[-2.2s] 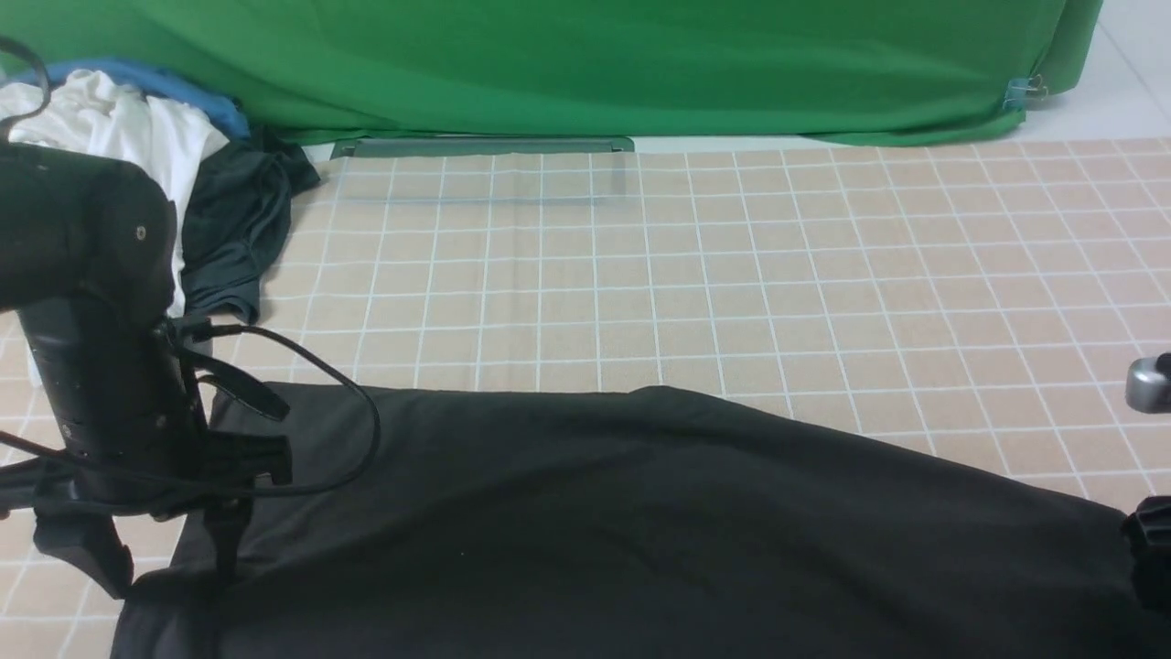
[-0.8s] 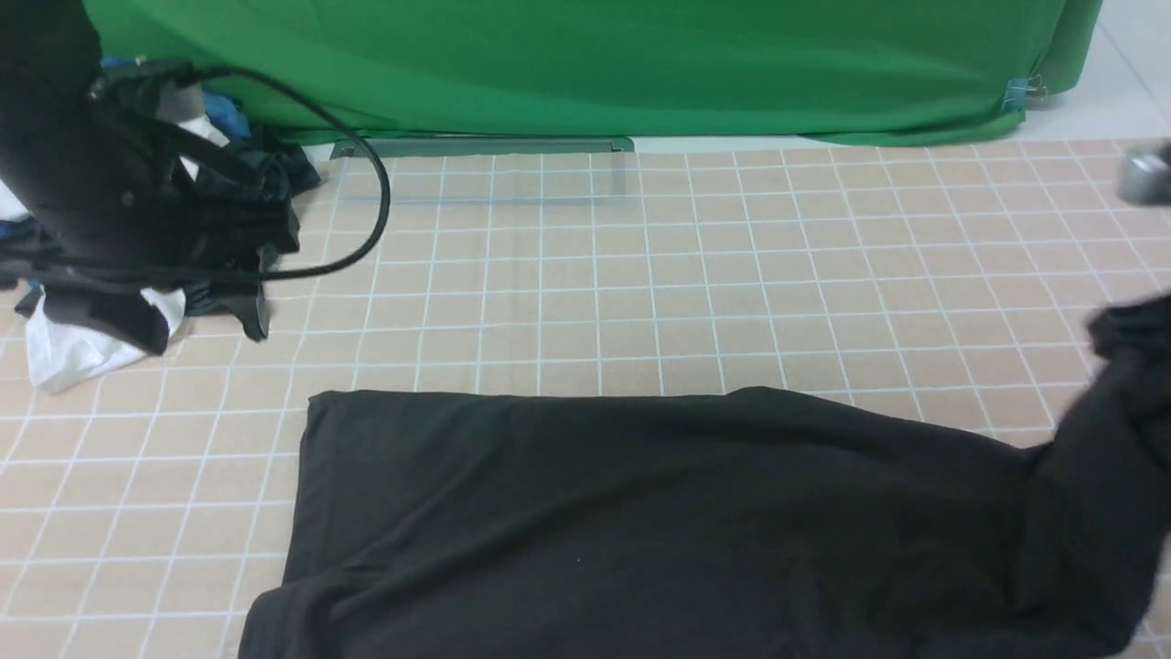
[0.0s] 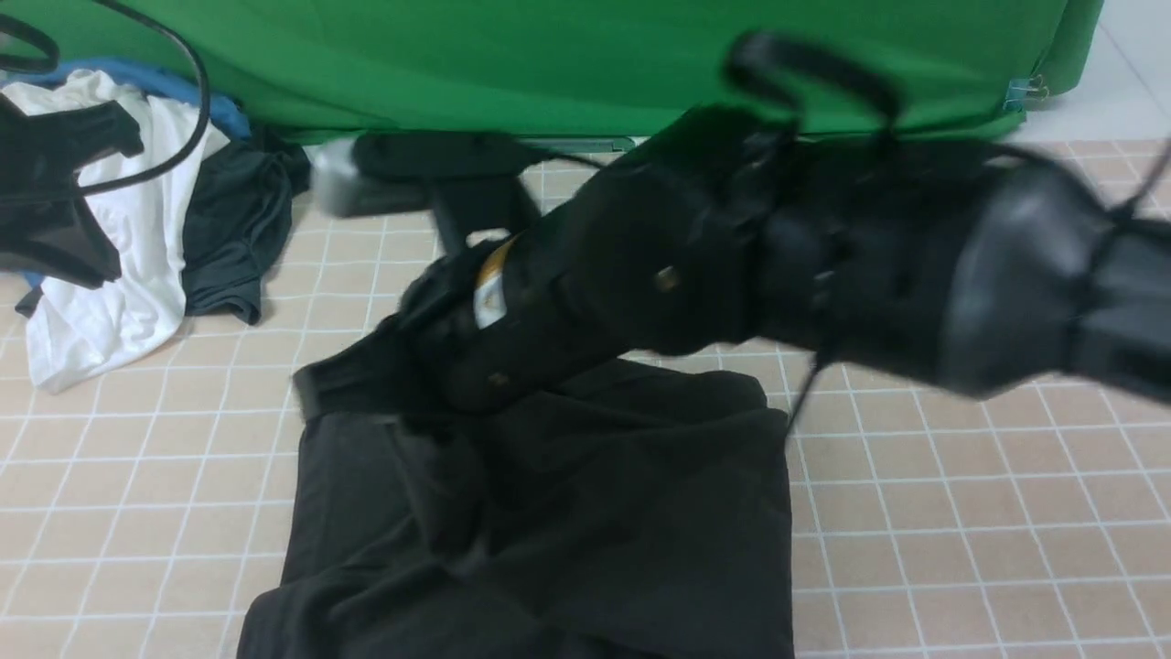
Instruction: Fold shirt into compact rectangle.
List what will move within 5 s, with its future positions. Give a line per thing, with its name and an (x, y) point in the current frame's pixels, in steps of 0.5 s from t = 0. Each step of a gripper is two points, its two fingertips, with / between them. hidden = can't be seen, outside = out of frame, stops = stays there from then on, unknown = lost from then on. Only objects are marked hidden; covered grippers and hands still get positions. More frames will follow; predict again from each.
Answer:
dark grey shirt: (540, 513) (512, 525) (512, 525) (512, 525) (512, 525) (512, 525) (519, 525) (529, 525) stops
robot's right gripper: (380, 401)/(400, 397) (243, 464)/(312, 450) (499, 504)/(503, 501) (720, 590)/(723, 587) (817, 642)/(821, 640) (757, 537)/(761, 536) (728, 627)/(731, 625) (864, 422)/(869, 420) outside (1168, 422)/outside (1165, 426)/outside

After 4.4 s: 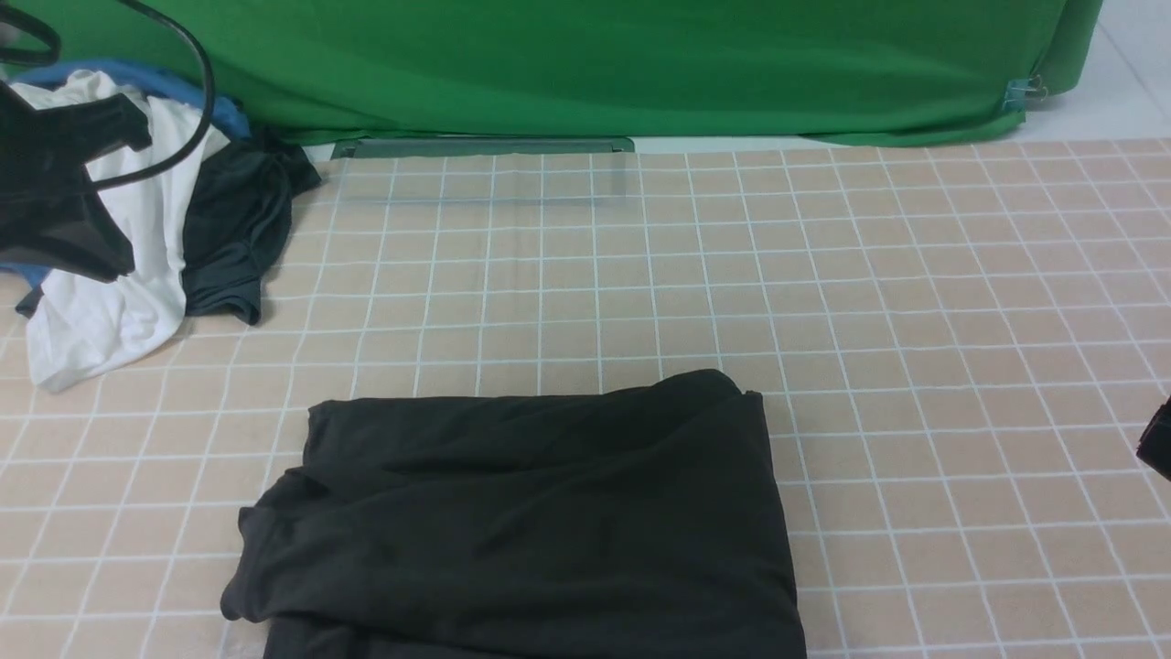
robot's left gripper: (114, 261)/(116, 260) (114, 260)/(117, 259) (117, 248)/(119, 247) (118, 221)/(120, 221) (95, 180)/(98, 179) (3, 94)/(6, 93) outside outside (55, 139)/(58, 138) (61, 309)/(64, 308) outside
robot's right gripper: (1168, 423)/outside (1167, 424)/outside outside outside outside outside outside outside outside stops

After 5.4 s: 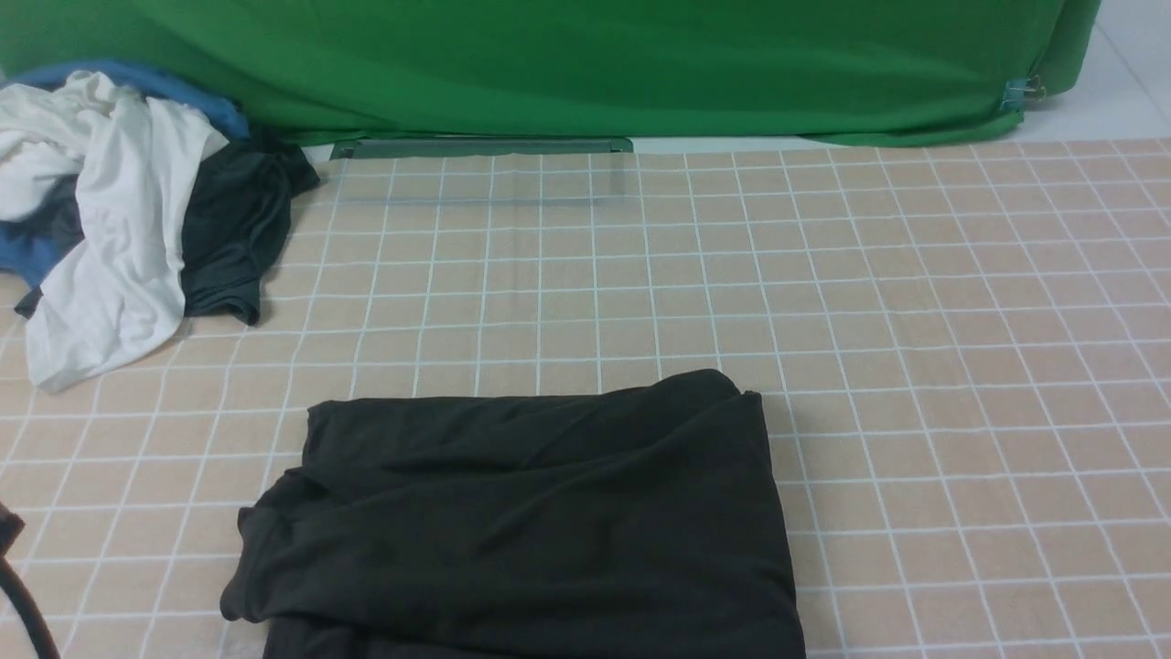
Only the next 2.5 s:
robot's left gripper: outside (42, 544)/(45, 543) (93, 577)/(97, 577) (56, 575)/(59, 575) stops

